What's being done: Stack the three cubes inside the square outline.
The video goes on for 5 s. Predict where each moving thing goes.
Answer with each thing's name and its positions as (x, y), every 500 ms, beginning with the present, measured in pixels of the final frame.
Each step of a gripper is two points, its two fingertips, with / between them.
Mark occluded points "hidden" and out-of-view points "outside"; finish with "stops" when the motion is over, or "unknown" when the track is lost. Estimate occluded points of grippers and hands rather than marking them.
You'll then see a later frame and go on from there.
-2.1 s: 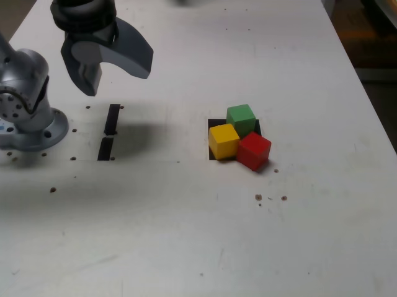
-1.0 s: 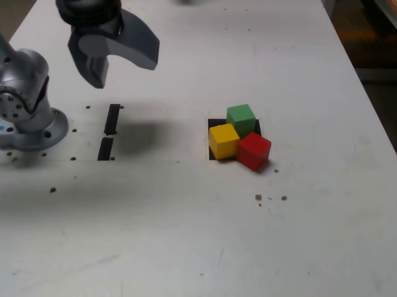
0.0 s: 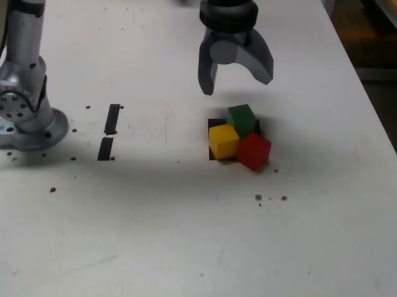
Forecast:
green cube: (241, 121) (241, 121) (241, 121) (240, 121) (230, 103) (207, 74) (188, 73) (184, 79) stops
gripper: (266, 97)/(214, 89) (273, 113)/(223, 104) (273, 126)/(225, 116) (247, 131)/(225, 126) (229, 111)/(222, 110) (189, 68)/(182, 68) (197, 74)/(174, 73) (206, 84)/(165, 80) (224, 90)/(176, 86) (237, 114)/(188, 111) (251, 133)/(202, 130)

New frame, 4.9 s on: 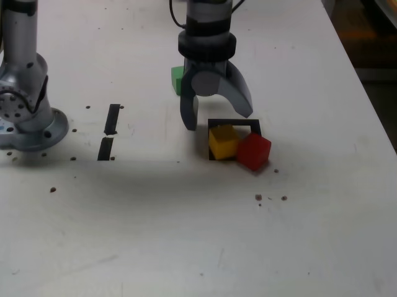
yellow cube: (224, 142) (224, 142) (220, 143) (190, 141) (146, 129) (149, 133) (151, 137) stops
gripper: (249, 129)/(200, 125) (252, 142)/(204, 138) (228, 147)/(206, 145) (191, 141)/(181, 140) (147, 128)/(135, 127) (175, 136)/(137, 133) (182, 124)/(133, 121) (206, 84)/(154, 83) (247, 98)/(187, 100) (279, 130)/(219, 133) (282, 143)/(228, 145)

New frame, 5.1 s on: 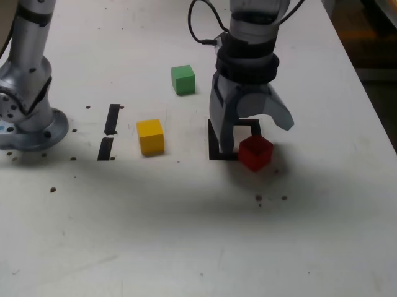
red cube: (256, 152) (253, 152) (250, 153) (247, 151) (240, 141) (233, 132) (230, 127) (235, 130) (233, 131) stops
gripper: (281, 142)/(228, 145) (279, 153)/(237, 153) (246, 156)/(238, 156) (232, 151)/(228, 151) (211, 144)/(207, 144) (215, 112)/(211, 112) (233, 122)/(229, 122) (237, 121)/(232, 121) (231, 124)/(225, 123) (261, 131)/(219, 126) (268, 121)/(219, 117)

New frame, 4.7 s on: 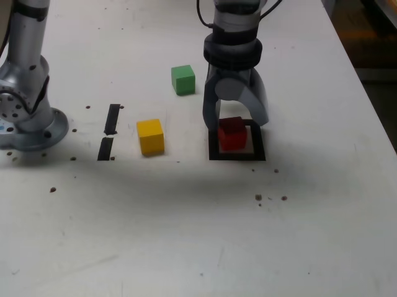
yellow cube: (151, 137) (151, 137) (151, 137) (151, 137) (154, 138) (158, 139) (160, 140) (144, 137) (156, 112) (194, 98) (220, 103)
gripper: (267, 132)/(221, 126) (261, 104)/(210, 101) (209, 95)/(153, 92) (184, 117)/(130, 110) (189, 141)/(138, 133) (178, 148)/(149, 144) (152, 145)/(148, 144) (136, 139)/(133, 139) (146, 112)/(143, 111) (188, 97)/(185, 97) (215, 108)/(212, 108)

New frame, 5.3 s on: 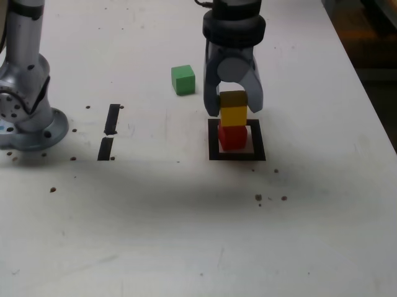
gripper: (226, 111)/(221, 111) (229, 108)/(223, 108) (244, 118)/(222, 116) (256, 121)/(215, 117) (267, 119)/(214, 114) (242, 72)/(187, 74) (215, 67)/(165, 68) (208, 78)/(164, 75) (201, 86)/(168, 83) (183, 87)/(176, 87) (179, 88)/(174, 88)

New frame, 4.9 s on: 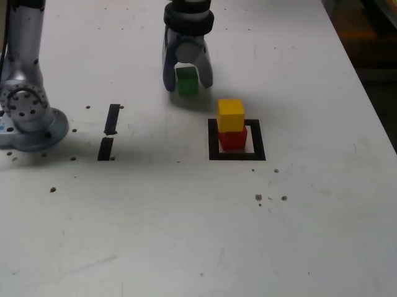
green cube: (187, 82) (184, 76) (191, 66) (202, 64) (216, 75) (226, 86) (230, 93) stops
gripper: (180, 88)/(175, 88) (167, 80)/(162, 80) (181, 62)/(175, 62) (198, 76)/(192, 75) (217, 87)/(210, 86) (224, 97)/(216, 96) (239, 104)/(219, 102) (268, 104)/(218, 101) (253, 80)/(197, 77) (176, 80)/(122, 75) (166, 101)/(115, 98)

